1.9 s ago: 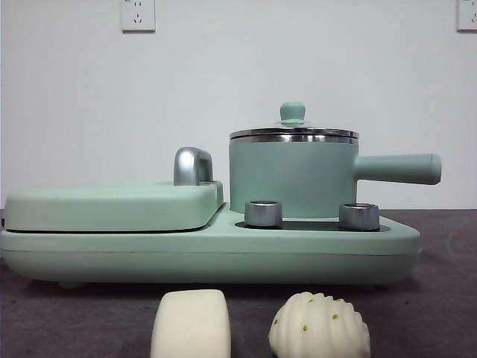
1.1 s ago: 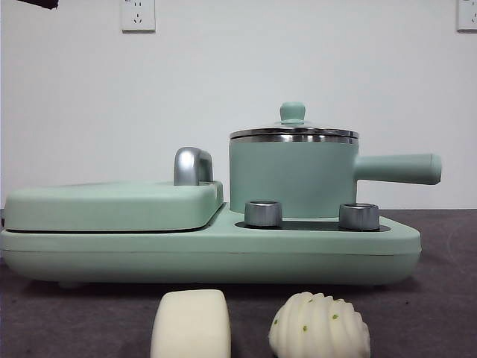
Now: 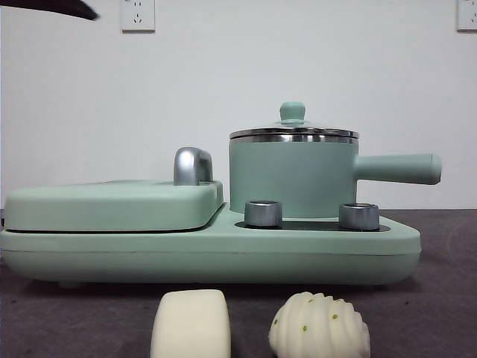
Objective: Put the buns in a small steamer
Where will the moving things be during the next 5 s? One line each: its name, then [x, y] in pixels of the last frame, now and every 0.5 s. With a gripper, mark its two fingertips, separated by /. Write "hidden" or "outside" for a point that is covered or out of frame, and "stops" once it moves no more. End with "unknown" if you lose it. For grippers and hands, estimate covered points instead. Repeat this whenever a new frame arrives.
glass lid with green knob: [294, 128] [294, 128] [294, 128] [294, 128] [294, 128] [294, 128] [290, 79] [213, 86] [161, 90] [144, 91] [142, 92]
left gripper: [98, 17]/[89, 0] [201, 41]/[236, 1] [254, 96]/[306, 60] [277, 116]/[314, 103] [281, 120]/[310, 117] [282, 120]/[307, 118] [276, 65]/[301, 62] [203, 73]/[225, 72] [153, 79]/[173, 78] [137, 80]/[157, 80] [135, 81]/[155, 80]
right gripper: outside outside outside outside outside outside outside [395, 0]/[409, 59] [226, 97]/[308, 151] [133, 273]/[253, 279] [147, 322]/[232, 305]

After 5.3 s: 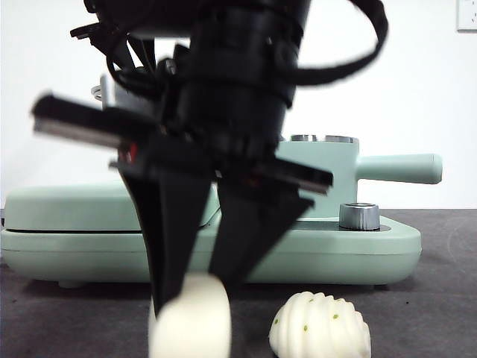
smooth white rectangular bun: [190, 320] [259, 98] [272, 121] hidden hidden hidden hidden hidden hidden hidden hidden
ridged bun with green specks: [319, 329] [319, 329] [319, 329] [319, 329] [319, 329] [319, 329] [319, 329] [319, 329] [319, 329] [310, 330] [302, 197]
right gripper: [161, 316]/[218, 297] [241, 93]/[277, 90] [261, 118]/[285, 116] [258, 158]/[283, 158] [247, 154]/[291, 163] [233, 92]/[285, 108] [257, 3]/[319, 21] [287, 67]/[378, 114] [266, 320]/[373, 302] [285, 353]/[352, 326] [289, 197]/[338, 184]

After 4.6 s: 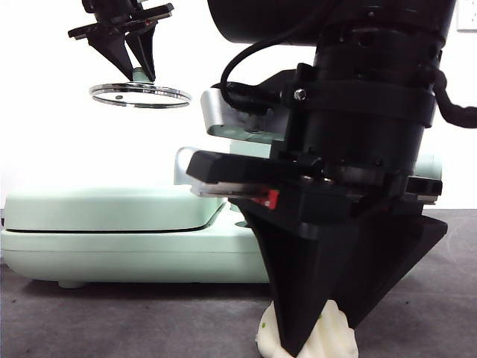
glass lid with green knob: [140, 92] [140, 92] [140, 92] [140, 92] [140, 92] [141, 92] [177, 90] [217, 92] [267, 101] [292, 97] [293, 117]
ridged bun with green specks: [307, 330] [301, 161] [307, 103] hidden hidden hidden hidden hidden hidden hidden hidden
left gripper: [132, 81]/[153, 81] [132, 81]/[153, 81] [132, 81]/[153, 81] [132, 81]/[153, 81] [132, 81]/[153, 81] [133, 81]/[154, 81] [167, 76]/[190, 77] [206, 75]/[230, 76] [253, 84]/[280, 84] [277, 81]/[304, 80] [280, 104]/[306, 103]
right gripper: [293, 355]/[347, 328] [288, 155]/[335, 145] [300, 105]/[326, 104] [300, 162]/[326, 160] [292, 160]/[338, 162] [302, 75]/[350, 83] outside outside outside outside outside

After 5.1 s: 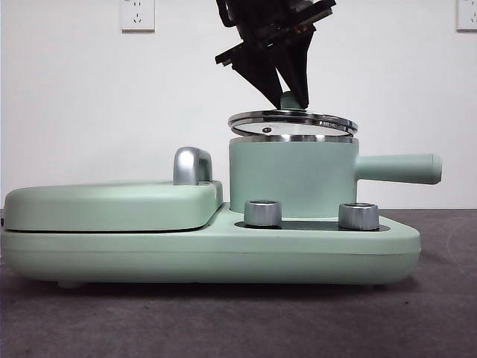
left gripper: [280, 110]/[306, 108] [279, 117]/[305, 116] [280, 117]/[306, 116] [263, 94]/[321, 71] outside outside outside outside outside outside outside

